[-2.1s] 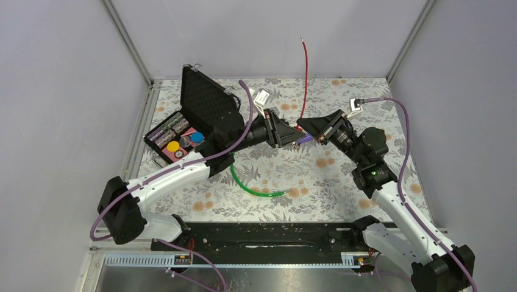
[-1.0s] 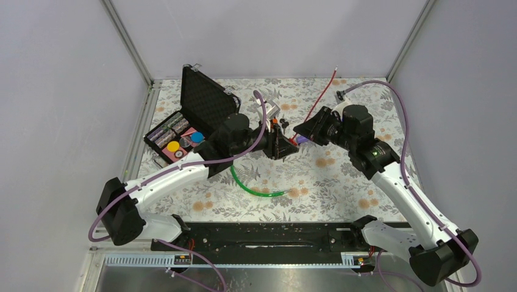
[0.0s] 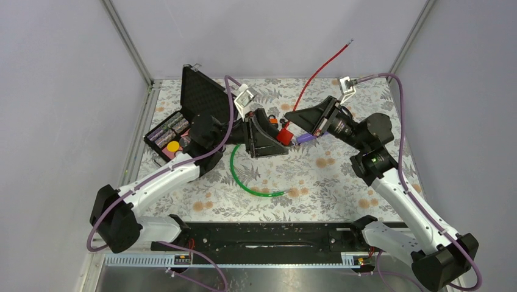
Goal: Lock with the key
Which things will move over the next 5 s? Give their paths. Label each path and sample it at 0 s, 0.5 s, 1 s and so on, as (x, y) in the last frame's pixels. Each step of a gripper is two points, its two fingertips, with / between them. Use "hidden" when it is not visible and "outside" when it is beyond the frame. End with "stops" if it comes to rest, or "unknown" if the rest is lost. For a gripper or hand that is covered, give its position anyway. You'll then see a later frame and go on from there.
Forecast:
red cable lock: (309, 94) (310, 94) (310, 94) (304, 106) (298, 119) (292, 131) (285, 142) (287, 141) (286, 132) (283, 129) (280, 129)
robot's left gripper: (292, 143)/(289, 149) (291, 143)/(289, 145) (291, 141)/(290, 145) (288, 140)/(289, 141) (269, 136)/(271, 138) (262, 150)/(264, 153) (263, 156)/(264, 159) (263, 156)/(265, 159) (274, 150)/(276, 152) (283, 145)/(284, 148) (286, 145)/(287, 149)
robot's right gripper: (286, 113)/(286, 113) (285, 117)/(285, 117) (284, 120)/(284, 120) (284, 125)/(287, 122) (308, 138)/(323, 137) (319, 134)/(340, 121) (317, 140)/(326, 131) (321, 144)/(321, 144) (298, 136)/(298, 136) (288, 114)/(288, 114) (280, 119)/(280, 119)

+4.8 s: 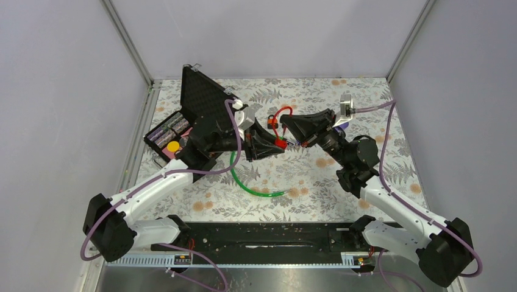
red cable lock: (281, 127) (280, 131) (282, 130) (281, 129) (279, 129) (278, 129) (277, 131) (276, 133) (275, 135) (273, 131) (270, 121)
small silver keys: hidden hidden hidden hidden hidden hidden hidden hidden (272, 161) (272, 156) (270, 148)
robot's left gripper: (285, 145)/(285, 149) (287, 144)/(287, 148) (287, 140)/(287, 144) (287, 140)/(287, 144) (284, 142)/(285, 146) (284, 142)/(284, 145) (284, 143)/(284, 146) (284, 146)/(284, 149) (279, 149)/(280, 152) (277, 144)/(278, 146) (274, 137)/(275, 140)
robot's right gripper: (282, 116)/(282, 116) (279, 124)/(279, 124) (284, 129)/(284, 129) (283, 124)/(283, 124) (280, 122)/(280, 122) (279, 124)/(279, 124) (279, 128)/(279, 128) (277, 133)/(277, 133) (275, 138)/(275, 138) (277, 140)/(278, 138) (282, 151)/(291, 139)

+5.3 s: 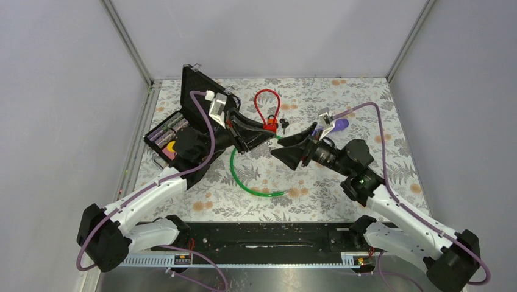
red cable lock: (268, 111) (266, 108) (264, 106) (265, 103) (264, 101) (262, 99) (262, 100) (261, 101) (261, 102) (261, 101) (261, 107)
robot's left gripper: (275, 129)/(276, 131) (275, 128)/(274, 130) (275, 126)/(275, 129) (276, 124)/(275, 126) (274, 120)/(275, 122) (270, 119)/(271, 121) (271, 122)/(272, 124) (270, 123)/(271, 125) (270, 123)/(271, 125) (270, 122)/(271, 124) (268, 127)/(270, 129)
robot's right gripper: (272, 150)/(278, 140) (266, 146)/(265, 135) (266, 139)/(264, 135) (265, 135)/(265, 135) (267, 131)/(267, 131) (264, 151)/(274, 139) (260, 143)/(265, 136) (258, 140)/(263, 130) (258, 138)/(262, 128) (259, 134)/(259, 134) (258, 143)/(258, 143)

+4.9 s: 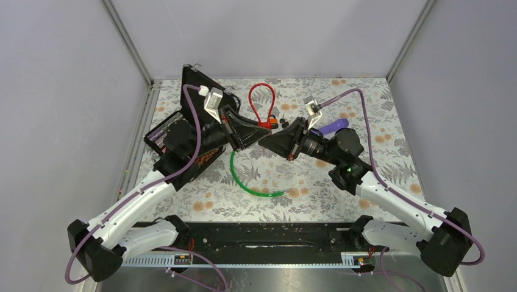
red cable lock: (262, 106) (258, 115) (253, 115) (252, 116) (248, 114) (235, 97) (277, 120) (317, 155) (327, 166) stops
small silver keys: (263, 146) (262, 153) (261, 154) (263, 154) (261, 156) (266, 158) hidden (337, 192) stops
robot's left gripper: (269, 125)/(270, 127) (265, 133)/(267, 135) (261, 130)/(263, 132) (262, 133)/(264, 134) (261, 130)/(262, 132) (251, 111)/(253, 113) (288, 142)/(290, 143) (325, 179)/(328, 179) (326, 181)/(331, 181) (319, 179)/(327, 179) (296, 167)/(305, 166)
robot's right gripper: (259, 141)/(259, 141) (257, 150)/(257, 150) (256, 147)/(256, 147) (258, 149)/(258, 149) (257, 151)/(257, 151) (262, 155)/(262, 155) (318, 153)/(318, 153) (336, 184)/(336, 184) (339, 189)/(339, 189) (335, 186)/(341, 190) (330, 178)/(338, 183)

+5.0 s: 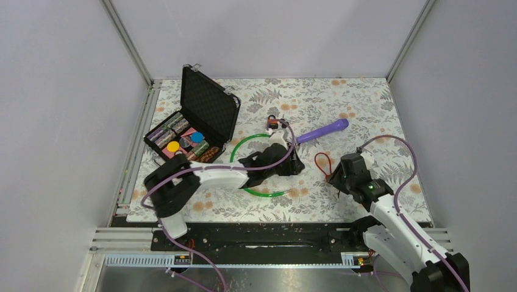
robot's left gripper: (294, 166)/(303, 165) (244, 143)/(267, 141) (200, 134)/(225, 129) (193, 135)/(218, 130) (193, 135)/(218, 130) (192, 135)/(217, 130) (200, 137)/(224, 131) (227, 149)/(246, 142) (249, 152)/(253, 150) stops
robot's right gripper: (329, 177)/(337, 182) (287, 172)/(300, 172) (243, 191)/(254, 182) (244, 200)/(252, 190) (245, 198)/(251, 190) (250, 191)/(250, 191) (250, 172)/(250, 172) (255, 175)/(255, 175) (252, 174)/(252, 174) (246, 178)/(257, 167) (240, 179)/(249, 171)

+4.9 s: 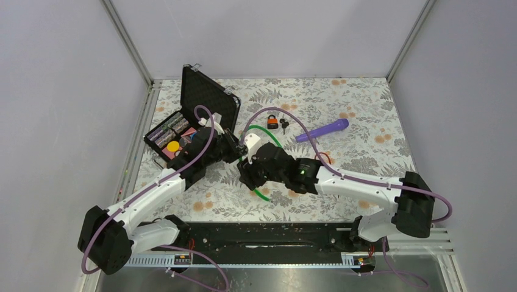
green cable lock: (261, 160) (257, 156) (264, 148) (277, 136) (287, 133) (286, 136) (287, 137) (286, 138) (288, 136) (290, 133) (292, 131)
robot's left gripper: (251, 149)/(252, 148) (243, 148)/(253, 140) (231, 138)/(245, 131) (236, 139)/(251, 136) (263, 142)/(277, 146) (280, 139)/(292, 144) (287, 144)/(297, 146) (294, 139)/(297, 140) (297, 147)/(297, 147) (294, 153)/(295, 153) (293, 149)/(293, 149)
robot's right gripper: (240, 179)/(249, 170) (246, 173)/(247, 172) (257, 160)/(258, 159) (266, 143)/(267, 141) (274, 144)/(276, 143) (274, 146)/(276, 145) (274, 146)/(276, 145) (274, 147)/(276, 146) (281, 150)/(283, 149) (277, 143)/(279, 142) (284, 139)/(286, 137)

